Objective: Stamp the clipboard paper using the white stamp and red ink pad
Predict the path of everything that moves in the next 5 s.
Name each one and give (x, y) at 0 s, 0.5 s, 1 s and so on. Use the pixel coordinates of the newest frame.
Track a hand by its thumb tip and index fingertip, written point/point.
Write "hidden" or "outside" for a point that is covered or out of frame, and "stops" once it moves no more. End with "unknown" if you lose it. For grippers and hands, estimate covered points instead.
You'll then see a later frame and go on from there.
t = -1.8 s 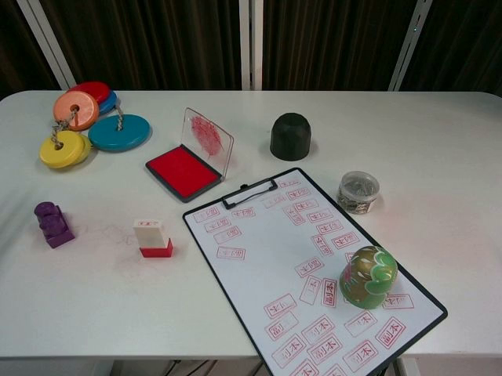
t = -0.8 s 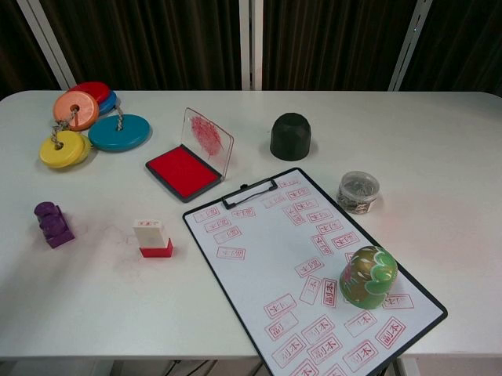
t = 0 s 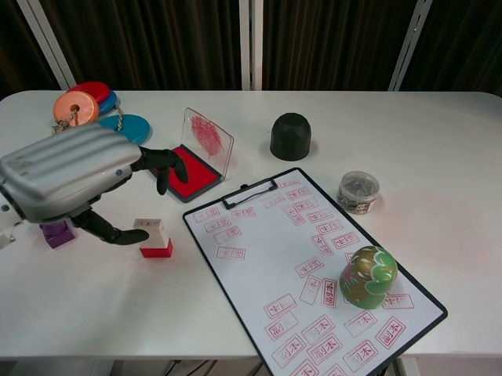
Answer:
white stamp with red base: (153, 238) (153, 238) (152, 236) (151, 235) (151, 234) (150, 236) (150, 224) (154, 191) (170, 149) (185, 141) (183, 153)
robot hand: (147, 235)/(162, 193) (163, 241)/(169, 212) (155, 242)/(155, 216) (151, 241)/(150, 216) (152, 238)/(148, 217) (155, 238)/(144, 219) (158, 226)/(139, 210) (164, 190)/(138, 178) (180, 144)/(154, 135) (195, 136)/(173, 126) (192, 147)/(171, 137)

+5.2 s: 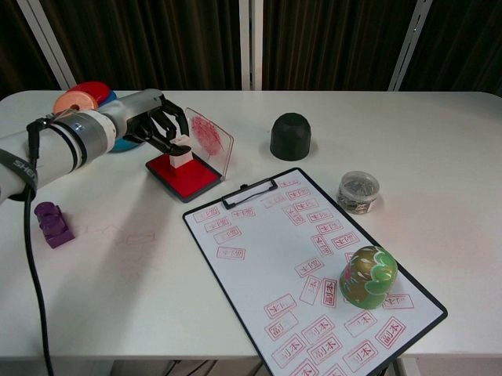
white stamp with red base: (181, 155) (180, 159) (179, 151) (180, 134) (206, 181) (250, 199) (269, 204) (272, 205) (271, 210) (266, 208) (233, 196)
robot hand: (190, 149)/(169, 139) (189, 156)/(168, 146) (189, 145)/(166, 136) (190, 126)/(164, 116) (218, 177)/(188, 165) (264, 197)/(237, 184) (283, 202)/(257, 190) (286, 203)/(261, 190) (285, 207)/(261, 195) (279, 206)/(256, 193) (246, 195)/(221, 179)

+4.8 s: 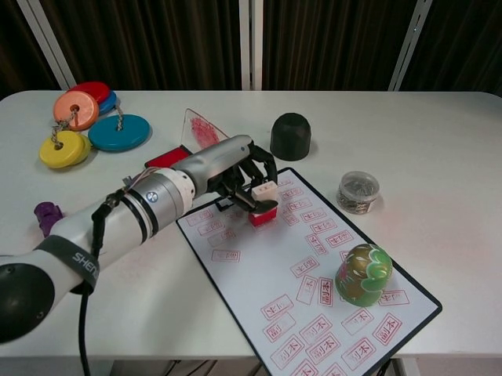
white stamp with red base: (264, 204) (187, 184) (124, 181) (104, 217) (104, 224) (106, 224) (105, 222) (104, 222) (103, 220) (105, 222) (108, 225)
robot hand: (276, 204)/(253, 188) (200, 182)/(174, 166) (137, 178)/(110, 162) (116, 215)/(90, 200) (116, 223)/(91, 208) (118, 223)/(101, 206) (118, 222)/(107, 204) (118, 222)/(107, 204) (117, 223)/(106, 203) (117, 228)/(111, 203) (116, 230)/(115, 203)

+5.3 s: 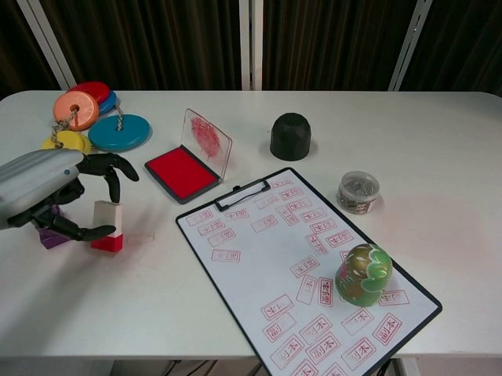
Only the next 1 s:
white stamp with red base: (107, 226) (101, 233) (99, 238)
robot hand: (115, 229)/(115, 203) (105, 232)/(102, 210) (82, 205)/(79, 179)

